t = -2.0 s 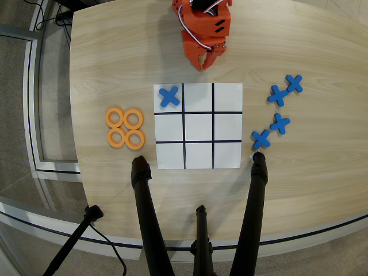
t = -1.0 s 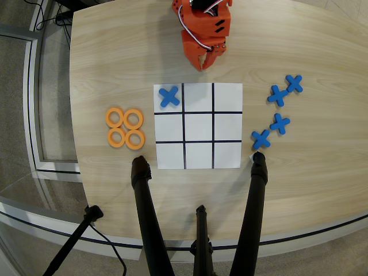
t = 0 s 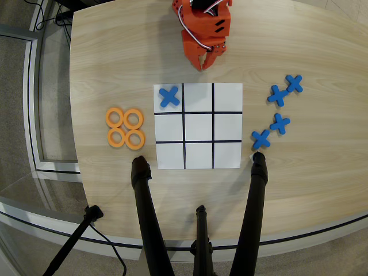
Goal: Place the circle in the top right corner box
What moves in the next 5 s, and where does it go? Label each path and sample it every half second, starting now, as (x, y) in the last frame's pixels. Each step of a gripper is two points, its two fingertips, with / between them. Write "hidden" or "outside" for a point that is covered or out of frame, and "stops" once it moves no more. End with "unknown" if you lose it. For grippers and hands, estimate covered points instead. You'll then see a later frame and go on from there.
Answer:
gripper: (200, 67)/(200, 67) (200, 67)/(200, 67) (195, 63)/(201, 63) (167, 103)/(183, 107) (138, 120)/(153, 125) (133, 119)/(147, 124) (136, 116)/(148, 120) (137, 116)/(149, 119) (138, 113)/(151, 117) (134, 91)/(146, 96) (129, 71)/(132, 72)

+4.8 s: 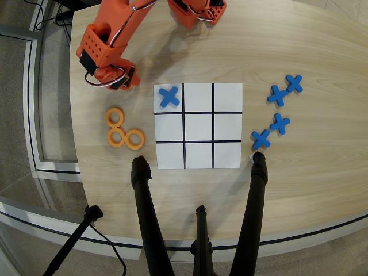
gripper: (129, 73)/(140, 77) (134, 70)/(136, 71) (177, 131)/(180, 132) (180, 160)/(182, 161) (177, 155)/(179, 156) (176, 156)/(178, 157) (177, 158)/(179, 159) (178, 160)/(180, 161) (176, 162)/(191, 167) (191, 123)/(214, 126) (195, 66)/(209, 65)

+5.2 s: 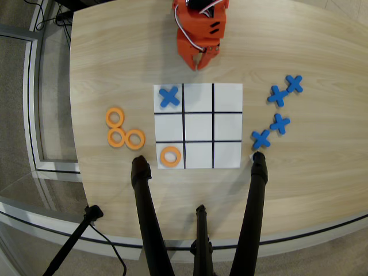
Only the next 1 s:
gripper: (195, 66)/(196, 66) (142, 21)/(142, 21) (142, 15)/(142, 16)

